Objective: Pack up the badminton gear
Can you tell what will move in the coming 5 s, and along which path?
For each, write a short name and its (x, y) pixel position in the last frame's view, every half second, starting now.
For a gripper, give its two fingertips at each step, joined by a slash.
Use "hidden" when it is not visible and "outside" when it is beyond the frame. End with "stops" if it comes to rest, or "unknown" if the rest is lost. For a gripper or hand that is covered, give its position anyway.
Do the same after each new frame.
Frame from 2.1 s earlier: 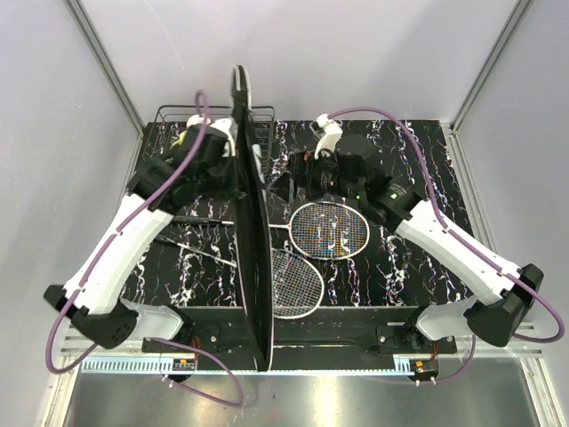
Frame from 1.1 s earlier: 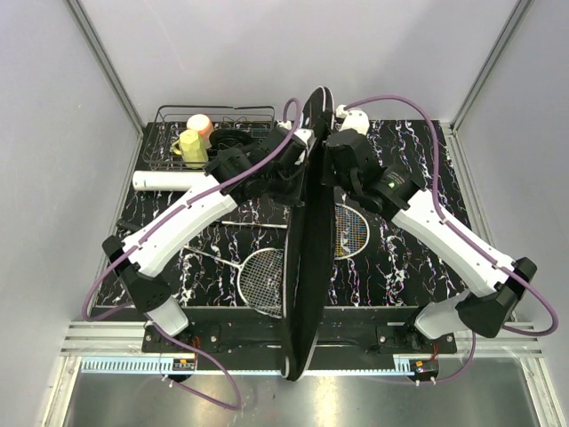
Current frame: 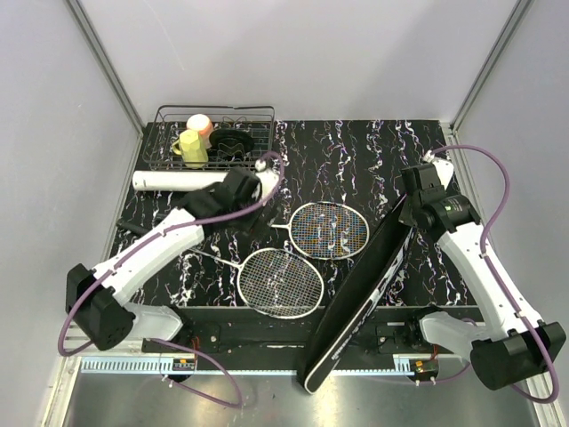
black racket bag: (359, 289) (362, 295) (366, 294) (364, 268) (364, 259) (374, 244) (372, 232) (367, 216) (364, 217) stops
white badminton racket A: (265, 228) (265, 228) (265, 228) (265, 227) (262, 210) (275, 171) (286, 180) (289, 180) (293, 179) (296, 188) (295, 196)
white badminton racket B: (222, 265) (222, 265) (222, 265) (222, 265) (214, 283) stops
left gripper: (254, 240)/(269, 232) (263, 216)/(278, 211) (269, 231)/(277, 220) (271, 228)/(273, 222) (278, 210)/(276, 206) (269, 182)/(266, 177) (287, 187)/(284, 182) (291, 187)/(288, 182) (296, 186)/(293, 182) (299, 194)/(297, 190) (299, 201)/(297, 197)
right gripper: (400, 219)/(404, 222) (402, 222)/(405, 225) (401, 222)/(405, 225) (408, 202)/(411, 206) (414, 199)/(418, 203) (414, 182)/(418, 186) (414, 168)/(417, 171) (416, 165)/(420, 168) stops

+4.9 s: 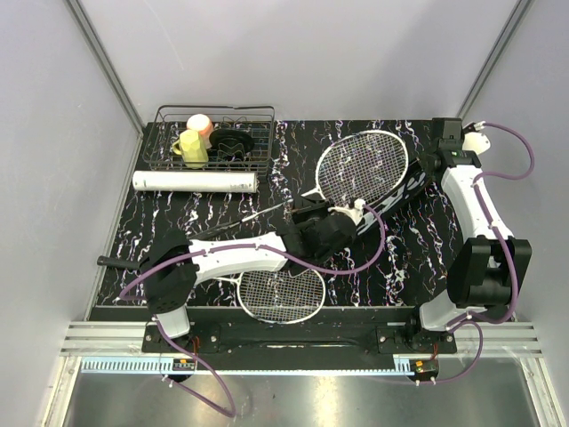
black racket bag: (362, 215) (360, 212) (358, 208) (355, 212) (350, 218) (355, 225) (359, 229) (365, 229) stops
white badminton racket A: (293, 195) (307, 201) (321, 208) (333, 211) (340, 220) (352, 230) (359, 231) (364, 232) (362, 233) (357, 232) (354, 227)
left gripper: (297, 201)/(294, 197) (314, 204)/(312, 199) (331, 207)/(329, 202) (340, 209)/(337, 205) (350, 211)/(346, 208) (350, 235)/(347, 226) (335, 252)/(344, 239) (345, 266)/(355, 256) (346, 271)/(354, 264) (341, 271)/(347, 266) (342, 261)/(347, 256)
right gripper: (420, 161)/(423, 165) (412, 167)/(416, 171) (405, 174)/(408, 177) (395, 173)/(397, 177) (387, 171)/(390, 175) (384, 170)/(386, 174) (384, 172)/(386, 176) (390, 172)/(393, 175) stops

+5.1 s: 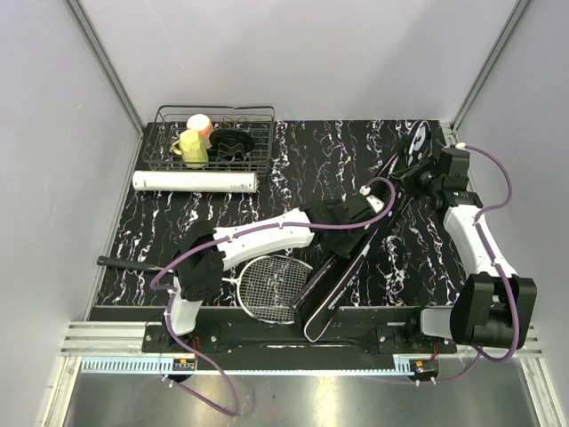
black racket bag: (365, 230) (363, 229) (362, 233) (364, 228) (365, 216) (366, 215) (367, 217) (368, 218) (372, 220) (378, 222) (378, 226)
white badminton racket A: (353, 226) (355, 228) (359, 232) (362, 230) (363, 220) (366, 219) (367, 221) (369, 223) (372, 225) (378, 227) (378, 232)
white badminton racket B: (213, 284) (213, 284) (213, 284) (212, 282) (208, 277) (207, 276) (207, 276) (208, 270) (210, 258) (215, 248) (217, 246)
left gripper: (342, 257)/(348, 253) (344, 257)/(352, 249) (339, 250)/(352, 236) (329, 246)/(341, 232) (335, 241)/(346, 228) (288, 252)/(301, 236) (252, 265)/(268, 252) (250, 257)/(263, 249) (257, 234)/(264, 230) (271, 210)/(281, 206) (256, 217)/(270, 208)
right gripper: (394, 173)/(397, 177) (394, 175)/(396, 178) (394, 177)/(397, 181) (398, 174)/(401, 178) (406, 167)/(408, 171) (404, 165)/(407, 168) (403, 165)/(405, 168) (403, 165)/(405, 169) (404, 166)/(407, 170) (409, 168)/(411, 171) (407, 171)/(410, 174)

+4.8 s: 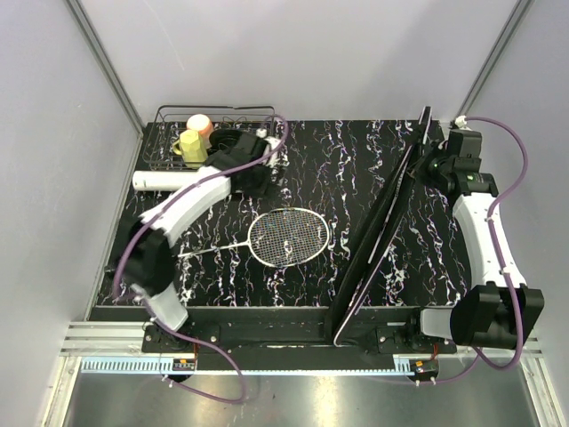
white badminton racket B: (217, 246) (217, 246) (218, 240) (252, 237) (256, 239) (262, 235) (269, 225) (284, 217) (303, 215) (304, 234) (305, 233)
left gripper: (265, 200)/(279, 194) (239, 250)/(250, 236) (243, 241)/(250, 231) (264, 217)/(273, 214) (257, 230)/(269, 231) (256, 234)/(266, 237) (258, 231)/(265, 234) (267, 230)/(273, 232) (284, 230)/(288, 232) (299, 236)/(302, 239) (299, 238)/(303, 241)
right gripper: (408, 171)/(411, 174) (405, 170)/(407, 173) (403, 172)/(405, 175) (403, 172)/(405, 175) (403, 172)/(405, 175) (403, 173)/(406, 176) (405, 174)/(407, 178) (405, 168)/(408, 171) (405, 156)/(408, 160) stops

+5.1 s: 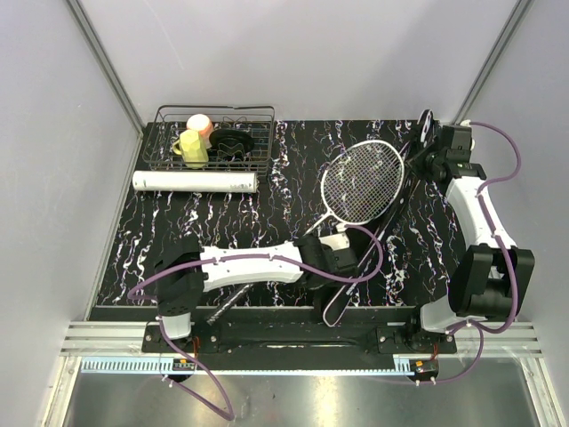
black racket bag: (377, 218) (376, 217) (372, 217) (362, 222) (359, 222) (355, 222) (353, 224) (347, 230) stops
white badminton racket A: (375, 222) hidden hidden hidden hidden hidden hidden (345, 237) stops
white badminton racket B: (306, 232) (309, 235) (316, 236) (335, 231) (342, 227) (341, 231) (336, 233) (343, 240) (343, 243) (341, 246) (336, 243)
left gripper: (300, 238)/(303, 241) (307, 239)/(311, 242) (318, 240)/(322, 242) (336, 238)/(339, 241) (336, 241)/(340, 243) (334, 245)/(339, 246) (328, 248)/(335, 249) (334, 251)/(343, 250) (335, 250)/(345, 247) (337, 244)/(346, 242) (332, 254)/(341, 252)
right gripper: (406, 160)/(409, 164) (405, 159)/(408, 162) (402, 160)/(404, 163) (392, 166)/(395, 169) (385, 165)/(388, 168) (378, 165)/(381, 168) (373, 165)/(375, 169) (370, 168)/(371, 172) (369, 169)/(370, 172) (367, 171)/(368, 174) (364, 171)/(366, 175)

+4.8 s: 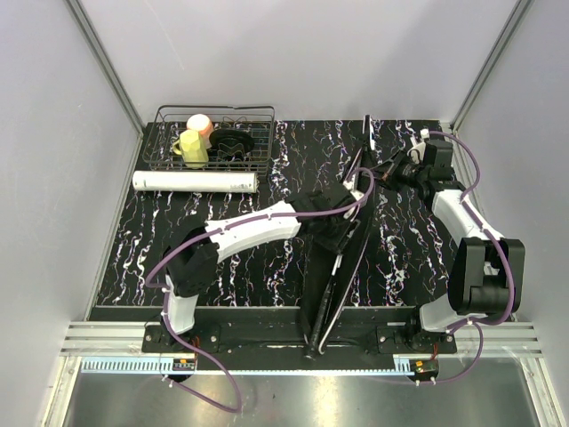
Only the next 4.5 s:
black racket bag: (342, 235) (348, 229) (345, 225) (337, 235) (340, 237) (330, 231) (328, 226) (326, 221) (324, 216) (323, 215)
white badminton racket A: (341, 240) (341, 236) (341, 232) (337, 240) (340, 242) (329, 237) (327, 231) (325, 226) (323, 221) (322, 219)
white badminton racket B: (340, 246) (331, 237) (339, 231) (336, 240) (339, 243) (328, 238) (326, 233) (324, 227) (322, 222) (322, 220)
left gripper: (334, 253)/(343, 251) (330, 253)/(339, 252) (338, 239)/(347, 239) (320, 251)/(334, 251) (314, 270)/(326, 258) (307, 258)/(317, 254) (309, 257)/(318, 254) (305, 249)/(314, 246) (300, 239)/(309, 236) (303, 232)/(311, 230)
right gripper: (364, 172)/(365, 175) (364, 170)/(366, 174) (363, 166)/(365, 170) (351, 172)/(353, 175) (350, 173)/(352, 176) (339, 196)/(350, 205) (329, 227)/(335, 235) (324, 231)/(329, 238) (322, 226)/(325, 232) (323, 225)/(325, 230)

